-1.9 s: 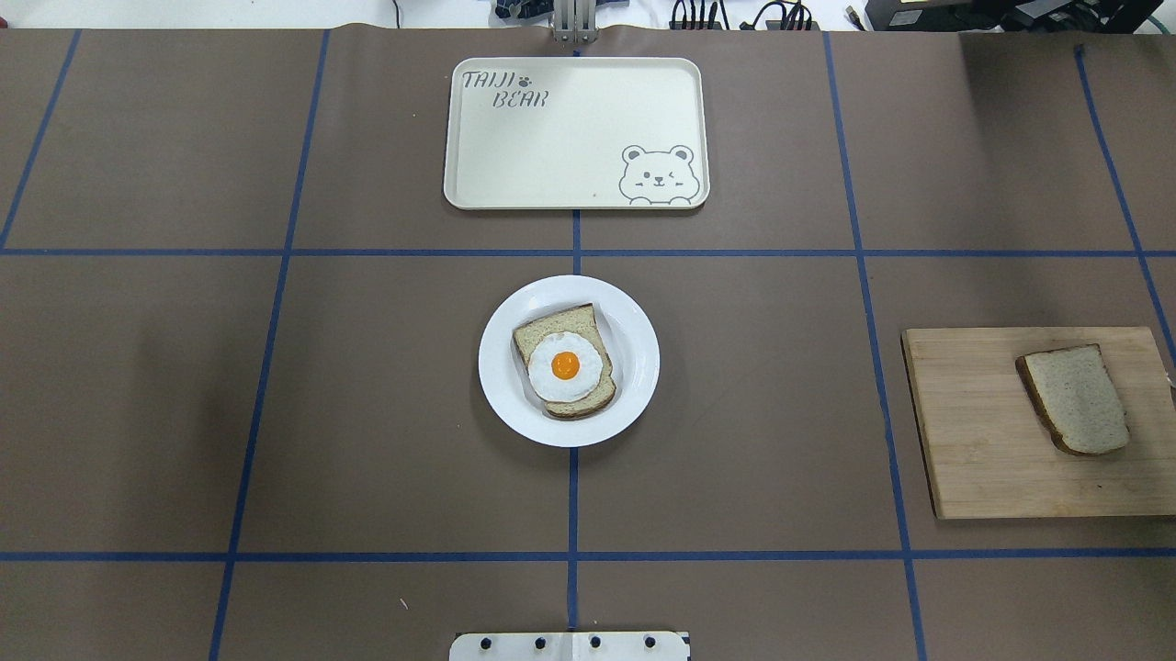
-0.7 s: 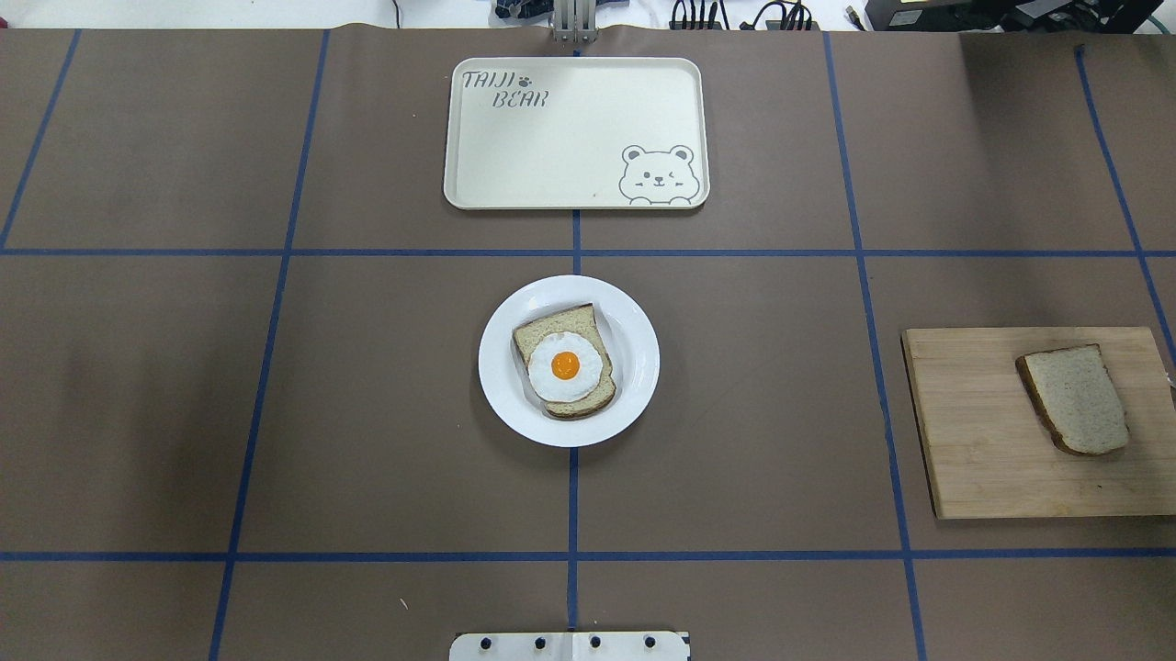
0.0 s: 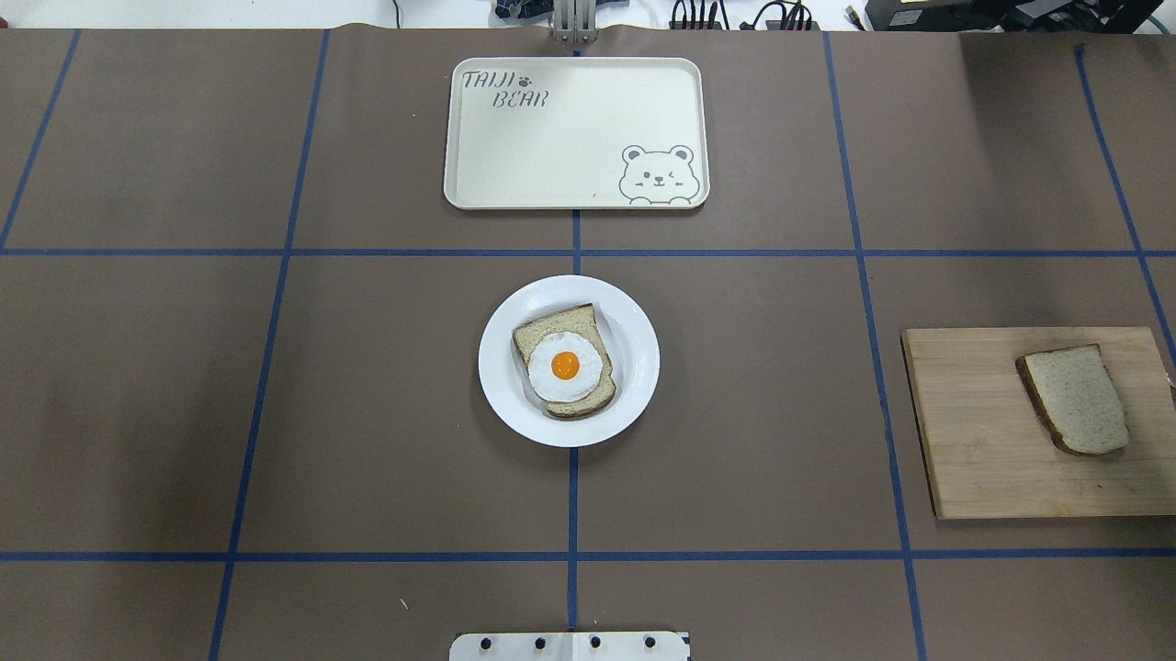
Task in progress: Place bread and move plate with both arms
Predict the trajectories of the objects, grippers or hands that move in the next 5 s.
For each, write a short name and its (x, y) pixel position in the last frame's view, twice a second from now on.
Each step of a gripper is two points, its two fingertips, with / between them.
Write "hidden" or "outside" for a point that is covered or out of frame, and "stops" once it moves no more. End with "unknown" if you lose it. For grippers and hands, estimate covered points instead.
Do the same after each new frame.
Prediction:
robot's right gripper: outside (1172, 302)/outside (1122, 348)/outside (1092, 364)/(1143, 349) (1094, 371)/(1138, 360) (1088, 378)/(1131, 367) (1088, 382)/(1128, 371) (1092, 384)/(1122, 377) (1092, 383)/(1117, 377) (1093, 377)/(1099, 375) (1092, 365)/(1094, 364)

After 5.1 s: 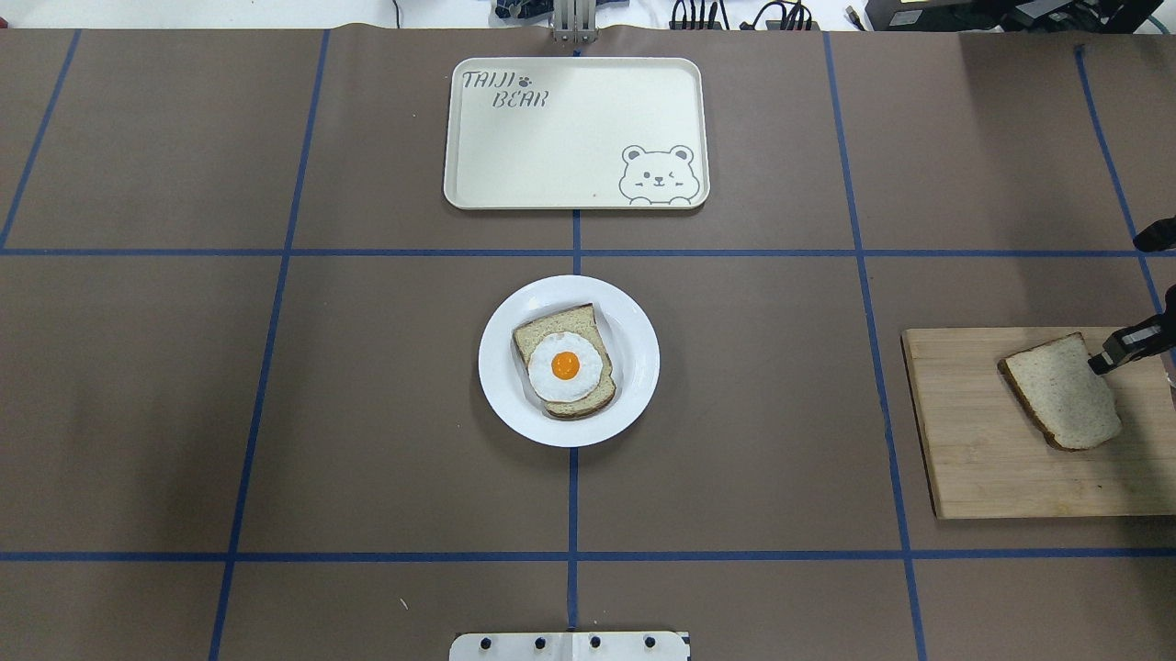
plain bread slice: (1060, 391) (1006, 337) (939, 290) (819, 286) (651, 336) (601, 350) (565, 356) stops
robot's right gripper: (1090, 361)/(1091, 361) (1042, 311)/(1043, 311) (945, 242)/(946, 242) (779, 249)/(780, 249) (653, 307)/(654, 307) (592, 321)/(593, 321) (577, 327)/(578, 327) (568, 327)/(569, 327) (565, 324)/(566, 324) (572, 324)/(572, 324) (583, 322)/(584, 322)

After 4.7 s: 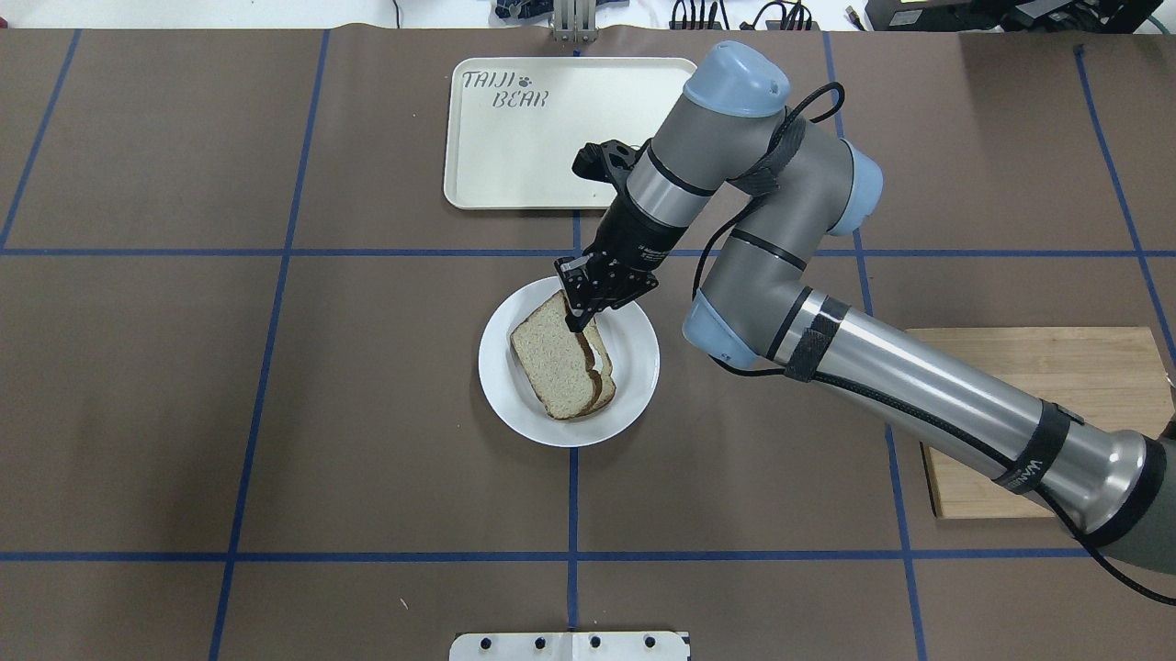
plain bread slice: (555, 356) (563, 357) (571, 359) stops
robot's left gripper: outside outside outside outside (40, 223)/(97, 198) (213, 268)/(270, 241) (367, 321)/(418, 287) (413, 343)/(452, 309) (442, 357)/(481, 325) (467, 373)/(498, 348) (476, 384)/(503, 362)
robot's right gripper: (574, 324)/(575, 324) (589, 322)/(590, 322) (584, 319)/(600, 319) (607, 281)/(633, 282) (743, 205)/(780, 211) (858, 180)/(918, 190) (982, 182)/(1043, 184) (1038, 176)/(1101, 176) (1046, 175)/(1110, 175) (1050, 182)/(1115, 182) (1055, 191)/(1119, 191)

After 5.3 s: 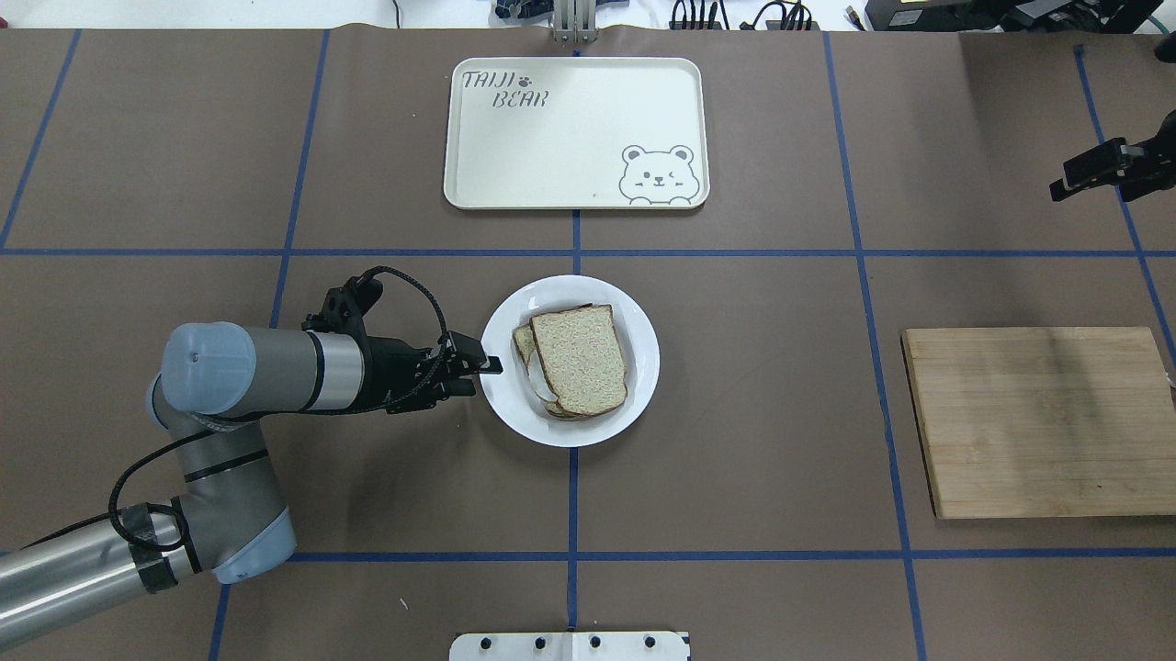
plain bread slice: (579, 360) (579, 360) (579, 360) (579, 360) (587, 352) (595, 342) (592, 302) (571, 174) (562, 129) (564, 110) (566, 114)
round white plate: (570, 360) (570, 360) (570, 360) (570, 360) (576, 354) (583, 344) (578, 306) (557, 185) (549, 141) (551, 123) (555, 128)
bread slice with fried egg: (564, 362) (564, 362) (564, 362) (564, 362) (572, 356) (577, 346) (572, 309) (556, 189) (550, 147) (553, 130) (557, 133)
robot's left gripper: (478, 386)/(502, 365) (480, 383)/(503, 363) (495, 394)/(515, 376) (505, 396)/(524, 380) (516, 389)/(520, 386) (522, 375)/(524, 373) (518, 328)/(519, 326) (516, 222)/(517, 219) (523, 173)/(524, 170) (542, 173)/(542, 170) (542, 178)/(543, 173)

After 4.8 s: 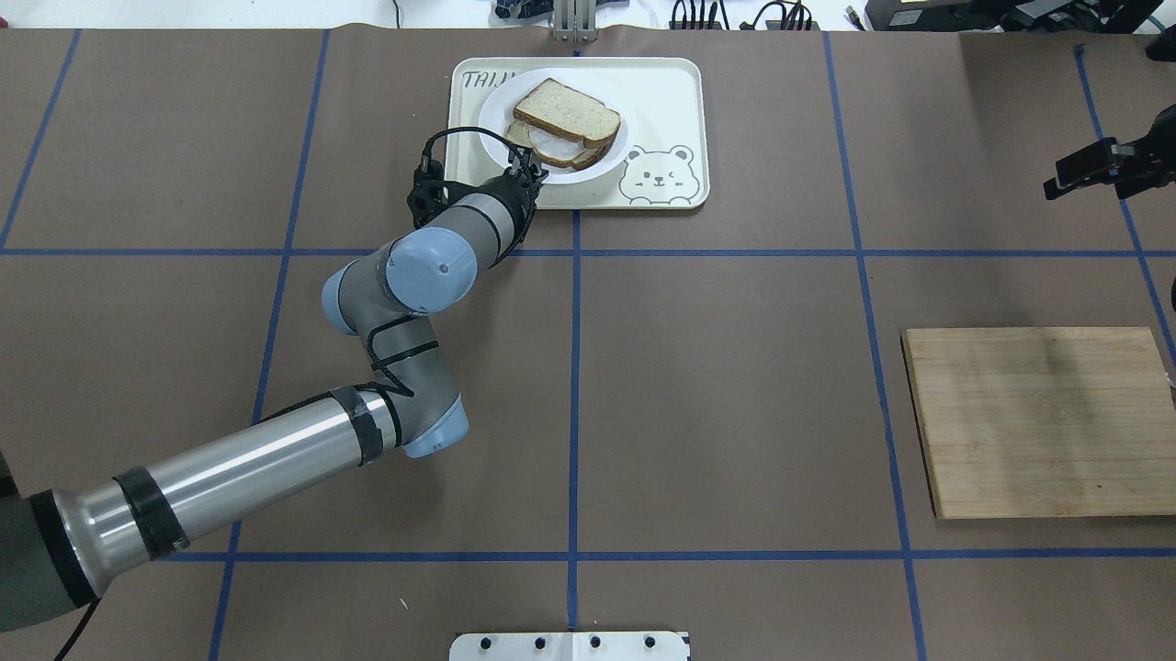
robot's left gripper: (542, 178)/(542, 174) (534, 195)/(540, 165) (474, 242)/(488, 177) (329, 290)/(366, 245) (146, 259)/(212, 252) outside/(41, 226) outside outside outside outside outside
robot's right gripper: (1049, 191)/(1116, 190) (1048, 191)/(1115, 189) (1048, 190)/(1114, 189) (1044, 183)/(1111, 181) (1048, 172)/(1116, 169) (1058, 175)/(1129, 168) (1070, 159)/(1146, 152) (1085, 182)/(1161, 177) (1103, 181)/outside (1112, 198)/outside (1114, 205)/outside

